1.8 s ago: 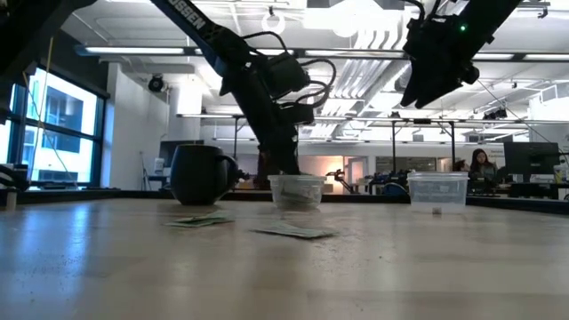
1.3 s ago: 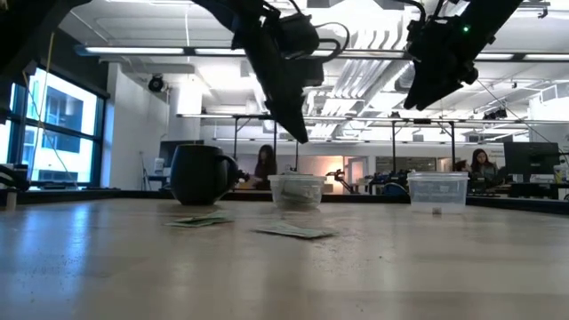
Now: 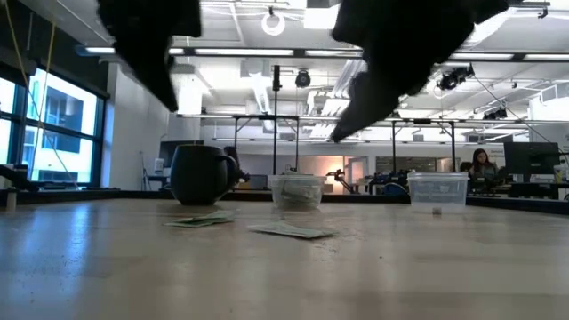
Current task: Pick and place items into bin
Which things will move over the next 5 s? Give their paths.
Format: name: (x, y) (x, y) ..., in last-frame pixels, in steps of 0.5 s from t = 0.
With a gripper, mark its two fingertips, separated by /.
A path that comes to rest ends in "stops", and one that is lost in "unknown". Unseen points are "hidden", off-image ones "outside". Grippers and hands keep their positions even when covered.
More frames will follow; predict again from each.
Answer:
green paper packet: (294, 231) (294, 231) (291, 230) (294, 200) (305, 148) (318, 130) (315, 155) (305, 167) (301, 173) (299, 180) (299, 180)
robot's left gripper: (178, 110)/(176, 106) (132, 115)/(123, 110) (125, 107)/(115, 103) (128, 108)/(119, 104) (132, 106)/(123, 104) (132, 107)/(125, 104) (133, 106)/(128, 102) (138, 104)/(134, 100) (138, 104)/(135, 100) (139, 104)/(135, 99) (178, 138)/(171, 128)
robot's right gripper: (345, 127)/(338, 139) (277, 208)/(295, 206) (292, 266)/(307, 254) (298, 235)/(299, 234) (297, 140)/(297, 140) (315, 135)/(315, 135) (314, 158)/(314, 158) (303, 171)/(303, 171) (290, 173)/(292, 173) (287, 155)/(295, 156) (368, 100)/(376, 102)

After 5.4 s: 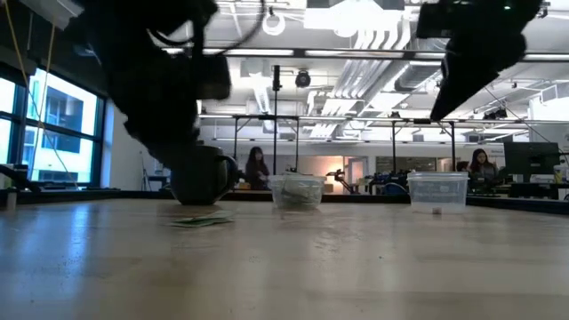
green paper packet: (201, 220) (201, 220) (204, 208) (252, 166) (291, 141) (294, 175) stops
robot's left gripper: (206, 187)/(205, 183) (206, 201)/(224, 200) (206, 221)/(211, 225) (283, 136)/(285, 135) (302, 140)/(304, 140) (302, 180)/(306, 180) (301, 133)/(311, 129) (303, 23)/outside (217, 11)/outside (164, 58)/(153, 29) (154, 113)/(147, 88)
robot's right gripper: (432, 119)/(432, 118) (442, 117)/(438, 113) (447, 119)/(442, 115) (445, 118)/(442, 114) (449, 107)/(449, 105) (456, 110)/(455, 109) (454, 105)/(452, 105) outside outside (474, 33)/(466, 52) (460, 59)/(449, 79)

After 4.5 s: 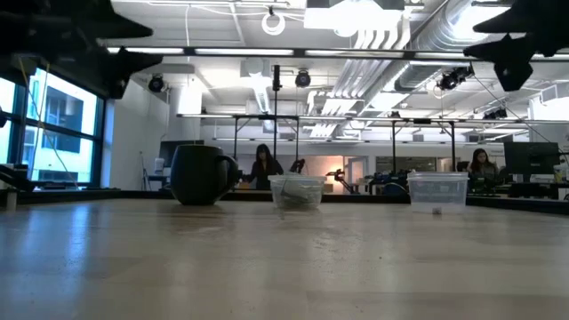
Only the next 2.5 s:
robot's left gripper: (164, 58)/(153, 29) (154, 113)/(147, 88) (152, 79)/(132, 55) (148, 107)/(130, 85) stops
robot's right gripper: (474, 33)/(466, 52) (460, 59)/(449, 79) (463, 62)/(449, 75) (459, 64)/(446, 77) stops

